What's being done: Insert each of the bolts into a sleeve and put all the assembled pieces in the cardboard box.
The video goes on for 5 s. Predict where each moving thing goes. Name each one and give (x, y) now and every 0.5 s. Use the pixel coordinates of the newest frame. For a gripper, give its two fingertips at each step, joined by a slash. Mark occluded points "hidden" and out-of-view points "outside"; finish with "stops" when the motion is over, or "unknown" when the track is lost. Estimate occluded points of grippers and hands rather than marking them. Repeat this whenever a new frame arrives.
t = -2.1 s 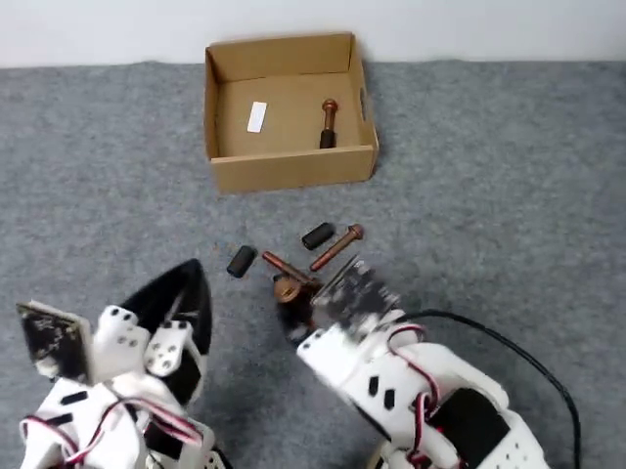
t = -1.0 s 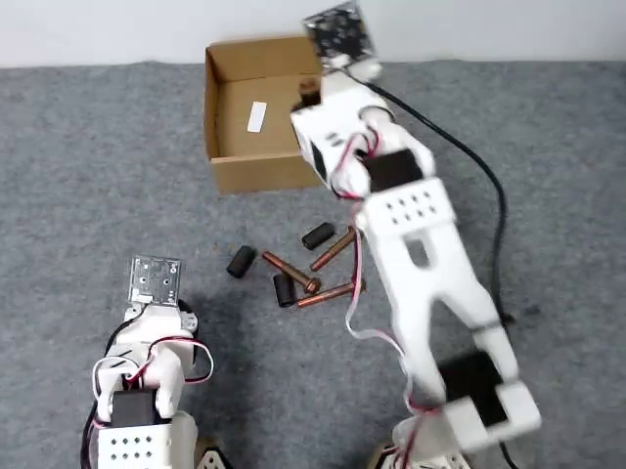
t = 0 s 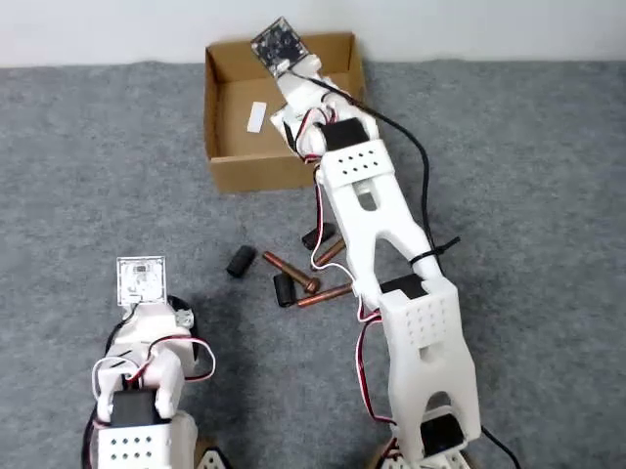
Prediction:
black sleeve: (284, 290) (284, 290) (284, 290) (284, 290) (284, 290) (284, 290) (284, 290) (285, 270) (287, 250) hidden hidden
left gripper: (166, 301)/(175, 303) (166, 301)/(175, 303) (166, 301)/(175, 303) (166, 301)/(175, 303) (166, 301)/(175, 303) (166, 301)/(175, 303) (166, 301)/(175, 303) (166, 301)/(175, 303) (166, 301)/(175, 303) (170, 293)/(179, 295) (173, 285)/(182, 287)
right gripper: (295, 134)/(324, 121) (288, 182)/(317, 171) (281, 230)/(309, 221) (274, 278)/(302, 272) (271, 293)/(298, 288) (271, 294)/(295, 290) (273, 295)/(293, 291) (274, 273)/(295, 269) (276, 251)/(296, 247) (356, 264)/(376, 263) (436, 276)/(456, 278)

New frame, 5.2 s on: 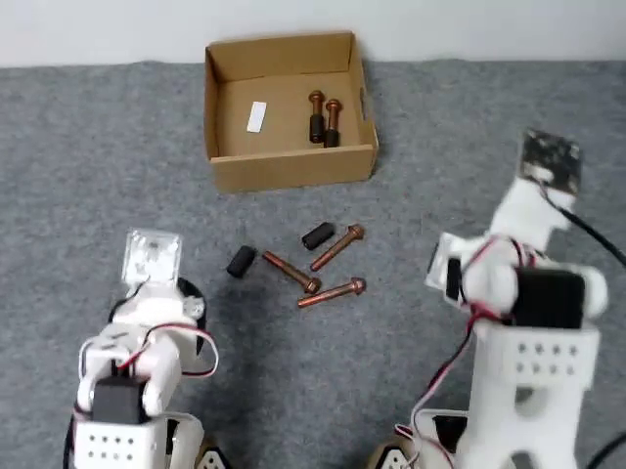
copper bolt: (332, 292) (332, 292) (332, 292) (332, 292) (332, 292) hidden hidden (311, 247) (250, 216) (237, 242) (264, 266)
black sleeve: hidden hidden hidden hidden hidden hidden hidden (483, 296) (433, 296) (366, 302) (315, 319)
left gripper: (174, 282)/(184, 284) (234, 274)/(244, 286) (294, 266)/(304, 287) (329, 268)/(338, 290) (339, 277)/(346, 295) (340, 273)/(346, 288) (338, 259)/(344, 271) (313, 234)/(323, 244) (239, 213)/(259, 217) (223, 234)/(245, 238) (241, 251)/(265, 256)
right gripper: (468, 281)/(488, 284) (469, 287)/(489, 293) (471, 294)/(491, 302) (471, 296)/(491, 306) (471, 296)/(491, 306) (471, 296)/(491, 306) (471, 296)/(493, 306) (463, 297)/(491, 304) (416, 300)/(443, 301) (351, 307)/(377, 303) (301, 323)/(325, 310)

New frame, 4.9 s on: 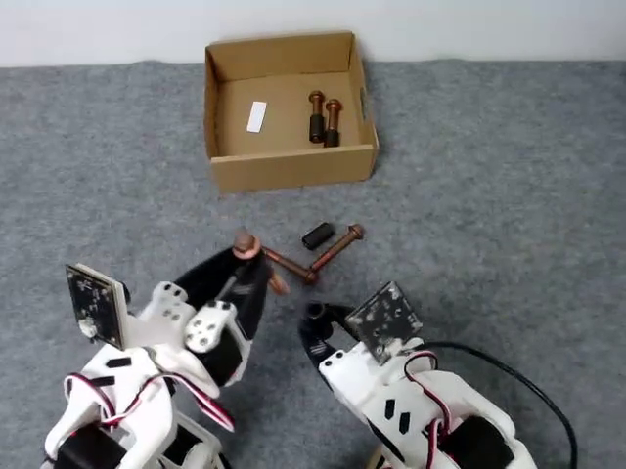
copper bolt: (261, 263) (278, 278) (285, 287) (293, 303) (298, 307) (317, 284) (337, 262) (346, 220) (313, 101) hidden hidden
black sleeve: (317, 318) (308, 323) (309, 326) (308, 327) (308, 322) (324, 298) (340, 275) (347, 232) (314, 109) hidden hidden
left gripper: (238, 249)/(261, 254) (254, 260)/(279, 266) (263, 270)/(288, 277) (272, 292)/(296, 299) (268, 302)/(291, 308) (230, 299)/(248, 304) (193, 296)/(205, 300) (163, 295)/(172, 298) stops
right gripper: (303, 322)/(327, 310) (294, 326)/(318, 312) (295, 328)/(319, 312) (295, 328)/(317, 311) (295, 323)/(317, 305) (310, 299)/(334, 286) (325, 276)/(351, 266) (330, 233)/(358, 227) (299, 115)/(324, 107) (290, 127)/(311, 118) (281, 139)/(299, 129)

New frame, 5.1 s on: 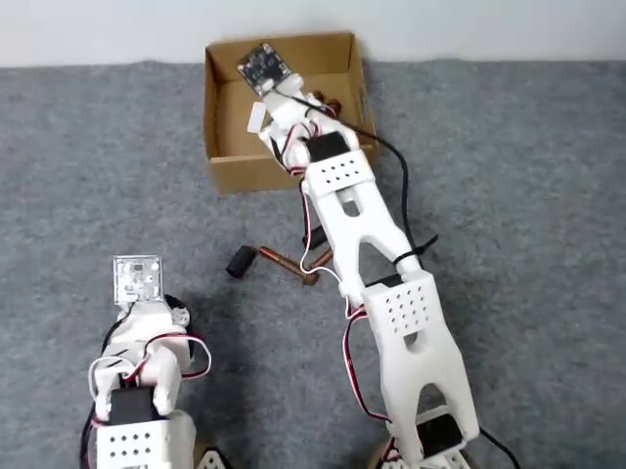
left gripper: (162, 299)/(171, 302) (162, 299)/(171, 302) (162, 299)/(171, 302) (162, 299)/(171, 302) (162, 299)/(171, 302) (162, 299)/(171, 302) (162, 299)/(171, 302) (162, 299)/(171, 302) (187, 282)/(196, 289) (213, 266)/(221, 275) (238, 249)/(246, 262)
right gripper: (279, 142)/(296, 131) (277, 141)/(305, 130) (281, 168)/(311, 162) (289, 208)/(319, 207) (296, 227)/(327, 225) (306, 234)/(330, 233) (318, 213)/(339, 212) (332, 171)/(352, 170) (367, 216)/(389, 217) (403, 260)/(426, 263) (438, 305)/(463, 310)

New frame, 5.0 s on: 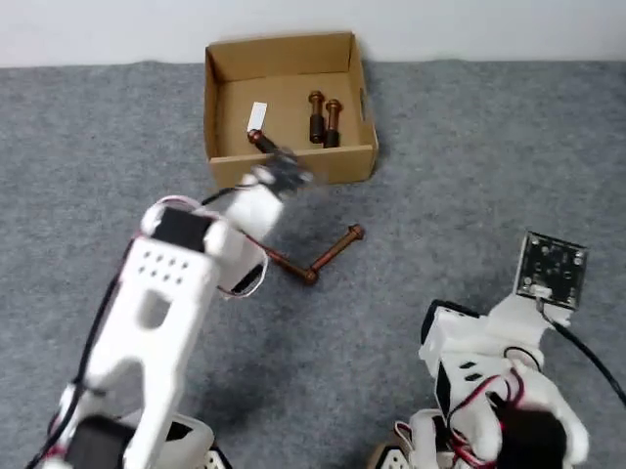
copper bolt: (289, 265) (289, 265) (289, 265) (289, 265) (289, 265) hidden hidden (231, 240) (211, 251) (231, 274) (256, 289)
black sleeve: hidden hidden hidden hidden hidden hidden (449, 316) (434, 315) (363, 320) (308, 325) (290, 332)
left gripper: (238, 249)/(246, 262) (259, 254)/(256, 278) (289, 255)/(283, 280) (298, 254)/(291, 276) (298, 263)/(292, 276) (301, 244)/(298, 257) (284, 238)/(292, 249) (231, 242)/(249, 247) (197, 248)/(221, 250) (214, 264)/(240, 267) (235, 275)/(263, 278)
right gripper: (438, 305)/(463, 310) (437, 305)/(462, 310) (437, 305)/(462, 310) (437, 305)/(462, 310) (437, 305)/(462, 310) (437, 305)/(462, 310) (436, 309)/(461, 311) (420, 309)/(446, 308) (348, 317)/(374, 308) (292, 325)/(315, 308) (275, 332)/(297, 312)

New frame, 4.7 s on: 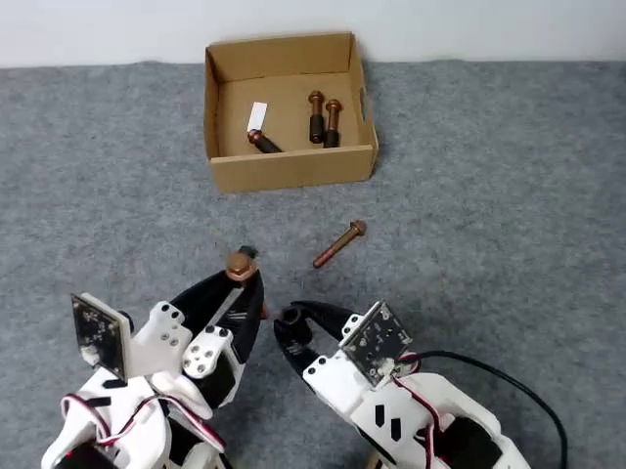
copper bolt: (249, 284) (261, 292) (268, 293) (274, 298) (279, 309) (286, 314) (308, 301) (338, 252) (335, 147) (307, 106) hidden
black sleeve: (295, 325) (287, 337) (289, 331) (292, 325) (293, 324) (293, 321) (312, 308) (340, 260) (336, 155) (310, 113) hidden
left gripper: (230, 272)/(257, 276) (239, 277)/(267, 280) (245, 278)/(273, 281) (251, 286)/(279, 290) (257, 297)/(286, 306) (262, 296)/(295, 313) (224, 278)/(242, 287) (186, 283)/(194, 285) (177, 291)/(186, 294) stops
right gripper: (279, 325)/(301, 306) (272, 337)/(294, 316) (273, 333)/(292, 310) (276, 330)/(293, 303) (278, 332)/(295, 301) (280, 333)/(295, 297) (297, 311)/(316, 284) (324, 258)/(350, 243) (321, 156)/(349, 146) (296, 111)/(321, 103) (290, 122)/(313, 111)

